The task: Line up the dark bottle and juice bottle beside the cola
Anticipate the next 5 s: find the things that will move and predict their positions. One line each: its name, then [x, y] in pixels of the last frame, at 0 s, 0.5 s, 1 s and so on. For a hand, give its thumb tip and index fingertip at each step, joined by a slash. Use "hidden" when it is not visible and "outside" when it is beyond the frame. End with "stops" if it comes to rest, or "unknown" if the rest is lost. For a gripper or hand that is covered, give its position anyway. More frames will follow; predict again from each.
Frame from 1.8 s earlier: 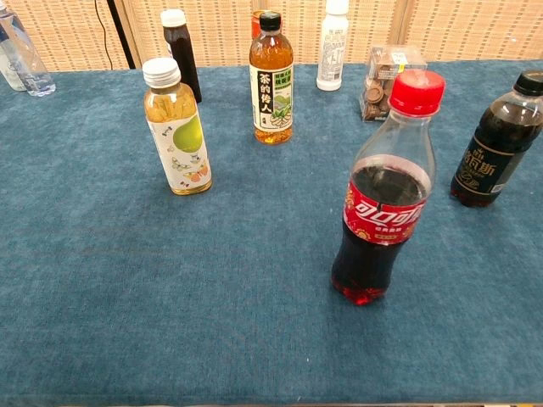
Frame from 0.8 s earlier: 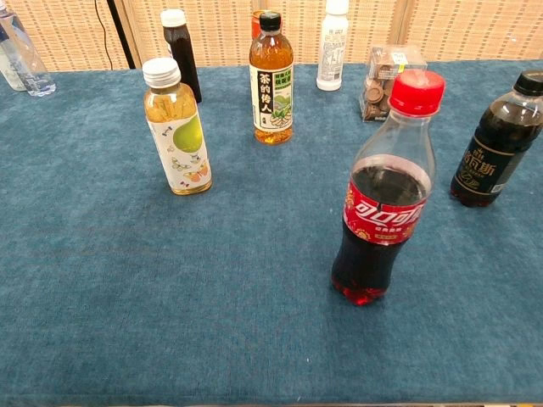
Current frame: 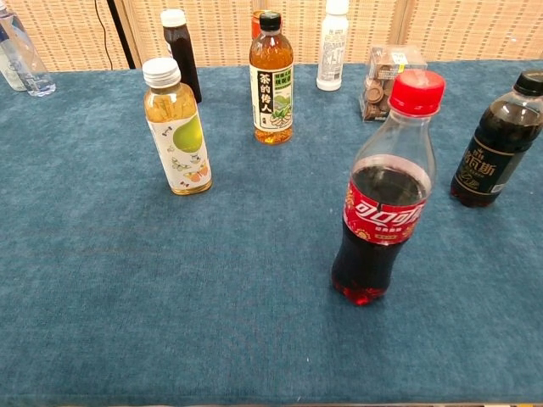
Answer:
dark bottle with black cap and gold lettering: [497, 143] [497, 143] [497, 143] [497, 143] [503, 144] [513, 161] [502, 211] [464, 214] [447, 217] [435, 221] [439, 229]
cola bottle with red cap: [384, 192] [384, 192] [384, 192] [384, 192] [384, 192] [384, 192] [384, 192] [384, 192] [382, 193] [360, 196] [367, 196]
right robot hand: outside outside outside [504, 169]/[478, 82] [491, 148]/[477, 93] [508, 165]/[493, 130] [506, 230]/[473, 185] [455, 242]/[428, 194] [435, 242]/[411, 195] [420, 246]/[399, 200] [429, 255]/[404, 204]

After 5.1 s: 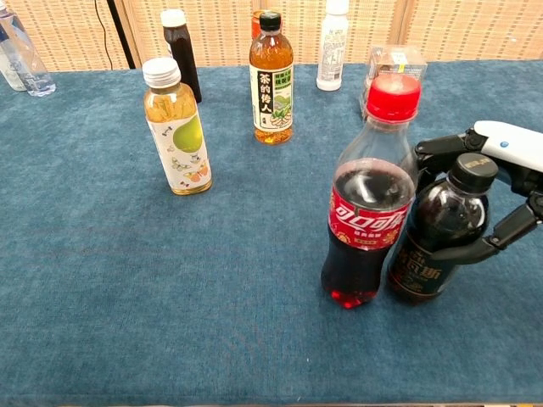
dark bottle with black cap and gold lettering: [441, 231] [443, 215] [463, 212] [457, 226] [458, 224] [462, 220] stops
left robot hand: outside outside outside outside outside outside outside [0, 140]/[12, 51] [90, 161]/[99, 71] [174, 165]/[182, 93] [199, 157]/[209, 125]
right robot hand: [432, 257]/[406, 205] [443, 234]/[388, 142] [462, 233]/[399, 138] [467, 274]/[400, 149] [470, 270]/[400, 136] [502, 231]/[434, 82] outside outside outside outside outside

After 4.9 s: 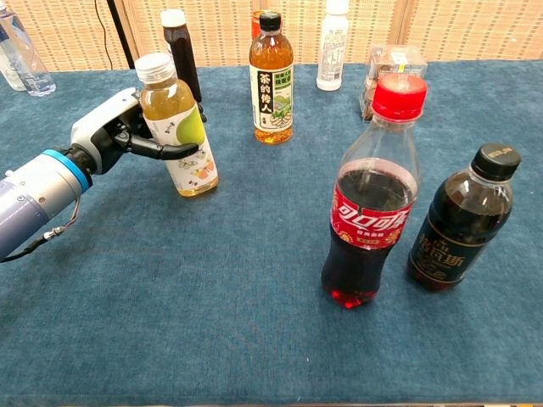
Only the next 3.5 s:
yellow juice bottle with white cap: [177, 127] [187, 158] [219, 213] [264, 231] [277, 244] [271, 243] [260, 242] [260, 242]
left robot hand: [197, 148]/[204, 118] [205, 192]/[231, 153] [236, 259]/[268, 212] [279, 278]/[307, 231] [289, 293]/[331, 218] [274, 285]/[318, 152] [158, 200]/[190, 59] outside

